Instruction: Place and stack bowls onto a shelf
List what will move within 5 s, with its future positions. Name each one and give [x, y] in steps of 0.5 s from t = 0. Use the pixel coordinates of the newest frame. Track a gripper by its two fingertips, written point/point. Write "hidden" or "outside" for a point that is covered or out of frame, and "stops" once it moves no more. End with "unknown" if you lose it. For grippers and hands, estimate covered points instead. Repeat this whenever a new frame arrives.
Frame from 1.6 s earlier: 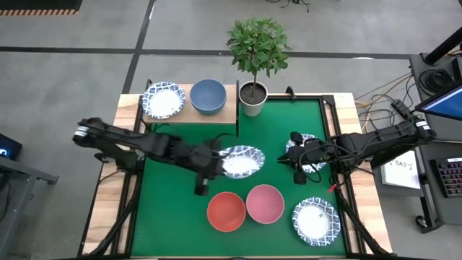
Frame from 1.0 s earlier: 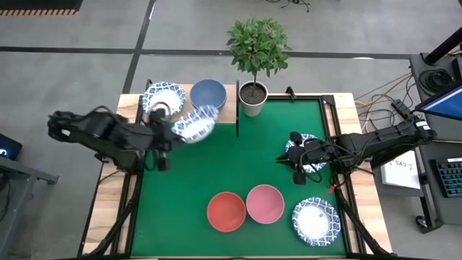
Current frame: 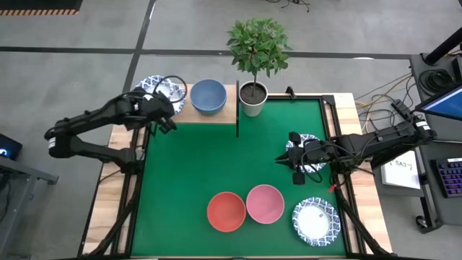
blue patterned white plate: [156, 92] [159, 95] [162, 98] stops
pink bowl: [265, 204] [265, 204] [265, 204] [265, 204] [265, 204] [265, 204] [265, 204] [265, 204] [265, 204] [264, 205] [255, 185]
robot's left gripper: [161, 106]/[161, 106] [167, 106]/[169, 108] [166, 100]/[172, 106] [193, 117]/[197, 125] [209, 156]/[209, 165] [208, 156]/[208, 165] [202, 156]/[202, 164] [195, 155]/[195, 163] stops
robot's right gripper: [275, 162]/[274, 161] [275, 162]/[274, 161] [275, 162]/[274, 161] [275, 162]/[274, 161] [267, 161]/[267, 160] [258, 165]/[258, 164] [260, 167]/[260, 166] [255, 182]/[255, 178] [260, 187]/[259, 182] [260, 189]/[259, 188] [262, 176]/[262, 176]

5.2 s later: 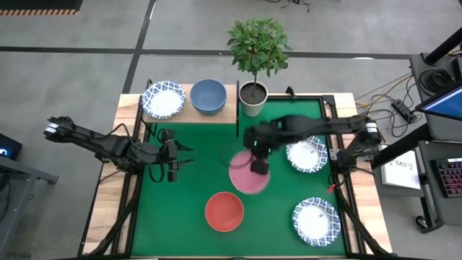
pink bowl: [249, 172] [235, 146] [222, 120] [208, 94] stops
robot's right gripper: [252, 154]/[252, 154] [226, 92]/[226, 92] [223, 80]/[223, 80] [222, 80]/[222, 80] [222, 78]/[224, 76] [218, 85]/[221, 81] [211, 123]/[211, 123] [220, 101]/[220, 101] [220, 96]/[220, 96] [220, 97]/[220, 97] [231, 115]/[231, 115]

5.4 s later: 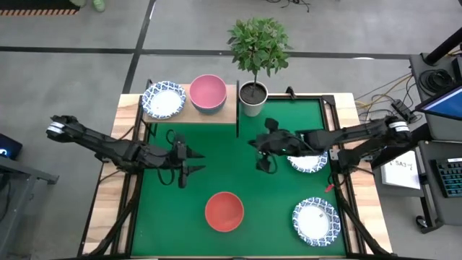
blue patterned white plate: [307, 153] [307, 153] [307, 153] [308, 153] [305, 154] [267, 160] [244, 164] [244, 164] [244, 164] [237, 156] [208, 128]
robot's left gripper: [205, 158]/[206, 165] [216, 166]/[216, 174] [217, 167]/[218, 175] [217, 166]/[218, 174] [217, 166]/[218, 174] [226, 162]/[225, 171] [228, 156]/[228, 165] [235, 157]/[235, 166] [237, 162]/[237, 163] [230, 167]/[230, 167] [202, 142]/[202, 142]
robot's right gripper: [247, 141]/[247, 141] [270, 142]/[271, 142] [283, 147]/[288, 143] [285, 156]/[291, 152] [287, 158]/[287, 157] [255, 170]/[255, 170] [251, 174]/[251, 174] [251, 174]/[251, 174] [250, 172]/[249, 170] [257, 169]/[254, 159] [274, 162]/[270, 152]

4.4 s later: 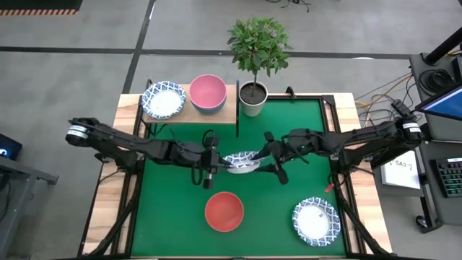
blue patterned white plate: [243, 162] [214, 134] [191, 114] [176, 105] [164, 97] stops
robot's left gripper: [233, 166]/[233, 166] [208, 151]/[208, 151] [176, 111]/[176, 111] [166, 102]/[166, 102] [166, 99]/[169, 102] [168, 99]/[175, 106] [169, 109]/[170, 109] [166, 113]/[166, 113] [172, 111]/[172, 111] [168, 114]/[168, 114] [165, 107]/[165, 107]
robot's right gripper: [254, 170]/[251, 161] [273, 162]/[270, 152] [270, 165]/[267, 155] [268, 166]/[265, 156] [267, 166]/[265, 156] [267, 165]/[265, 155] [267, 166]/[264, 156] [262, 167]/[260, 158] stops

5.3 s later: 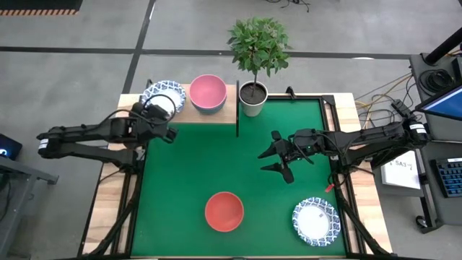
red bowl: [224, 212] [224, 212] [224, 212] [224, 212] [224, 212] [222, 212] [218, 187] [211, 125] [200, 87] [203, 83] [206, 87]
robot's left gripper: [167, 112]/[167, 112] [181, 118]/[181, 118] [205, 163]/[205, 163] [218, 176]/[219, 184] [218, 190]/[219, 197] [218, 196]/[218, 196] [219, 183]/[219, 183] [195, 108]/[195, 108] [184, 76]/[184, 76] [188, 71]/[188, 71] [192, 73]/[194, 74]

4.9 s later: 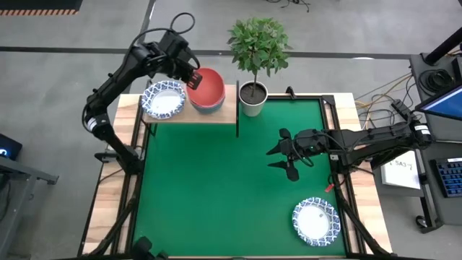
robot's left gripper: [191, 74]/[192, 74] [191, 65]/[194, 68] [188, 76]/[188, 76] [202, 80]/[202, 80] [225, 83]/[225, 83] [220, 72]/[220, 72] [222, 79]/[222, 79] [224, 89]/[224, 89] [219, 127]/[219, 127] [211, 135]/[211, 135] [213, 134]/[213, 134]
robot's right gripper: [267, 165]/[266, 155] [267, 165]/[266, 155] [267, 165]/[266, 155] [267, 163]/[266, 153] [267, 163]/[266, 153] [267, 163]/[266, 153] [267, 163]/[266, 153] [267, 162]/[266, 153] [265, 165]/[265, 157] [284, 193]/[284, 186] [299, 200]/[299, 192]

